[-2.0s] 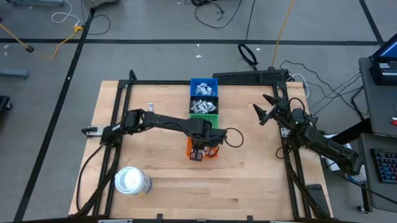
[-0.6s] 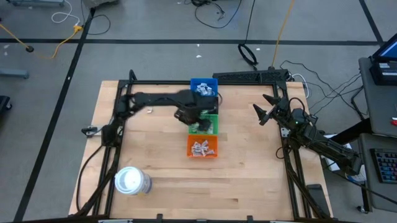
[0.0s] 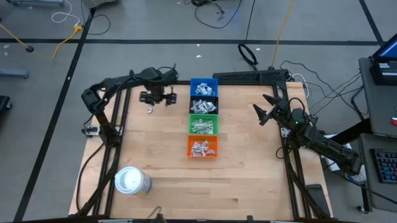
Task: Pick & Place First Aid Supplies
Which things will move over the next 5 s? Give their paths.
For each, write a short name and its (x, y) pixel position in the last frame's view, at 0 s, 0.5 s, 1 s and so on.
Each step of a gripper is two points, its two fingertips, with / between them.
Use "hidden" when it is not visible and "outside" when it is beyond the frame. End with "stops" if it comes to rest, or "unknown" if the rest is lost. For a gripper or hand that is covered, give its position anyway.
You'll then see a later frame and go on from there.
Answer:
small white packet: (150, 108) (150, 108) (150, 108) hidden hidden hidden hidden hidden hidden (202, 146) (201, 147)
robot's left gripper: (154, 105)/(166, 106) (145, 106)/(156, 106) (142, 110)/(153, 111) (147, 111)/(156, 111) (153, 113)/(153, 113) (153, 110)/(153, 110) (159, 107)/(159, 107) (184, 117)/(184, 117) (193, 135)/(193, 135) (195, 146)/(195, 146) (197, 146)/(196, 154)

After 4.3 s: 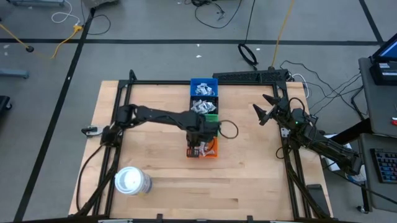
robot's left gripper: (195, 144)/(195, 144) (196, 146)/(195, 148) (200, 130)/(200, 146) (206, 111)/(206, 125) (179, 100)/(182, 113) (157, 100)/(163, 112) (151, 99)/(157, 110) (147, 98)/(154, 109) (145, 96)/(152, 105) stops

